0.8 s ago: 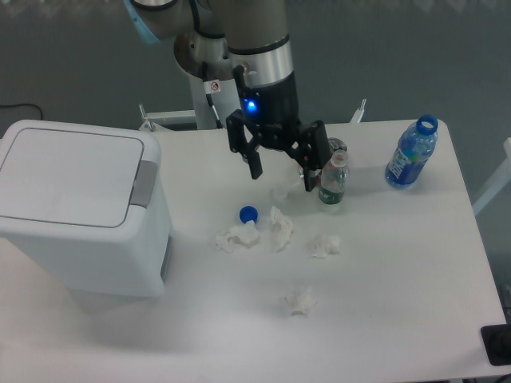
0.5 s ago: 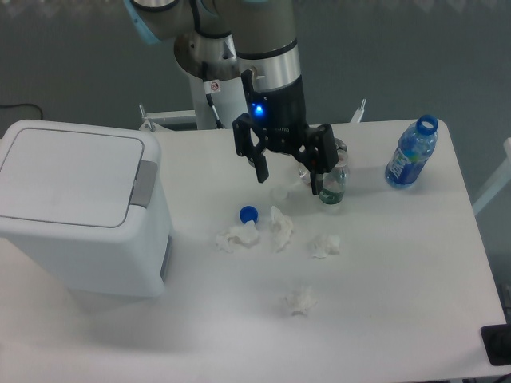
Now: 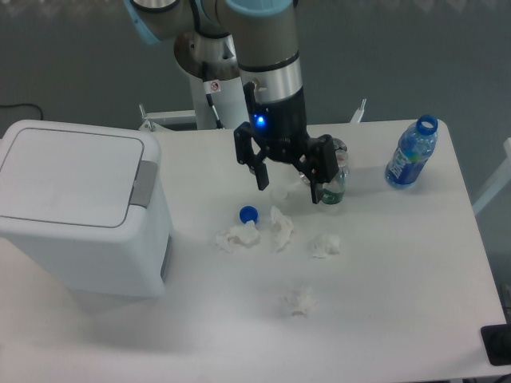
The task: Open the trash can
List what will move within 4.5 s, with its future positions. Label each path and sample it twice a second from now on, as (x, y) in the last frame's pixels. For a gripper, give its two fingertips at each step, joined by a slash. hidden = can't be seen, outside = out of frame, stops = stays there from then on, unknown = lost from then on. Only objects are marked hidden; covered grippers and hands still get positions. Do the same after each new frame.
white trash can lid: (68, 176) (68, 176) (68, 176) (68, 176) (68, 176) (68, 176) (68, 176) (68, 176) (66, 174) (8, 137)
gripper: (317, 199)/(267, 187) (309, 216)/(262, 201) (294, 223)/(246, 210) (275, 225)/(223, 214) (253, 217)/(196, 205) (229, 206)/(170, 193) (213, 206)/(156, 191) (208, 206)/(151, 191) stops

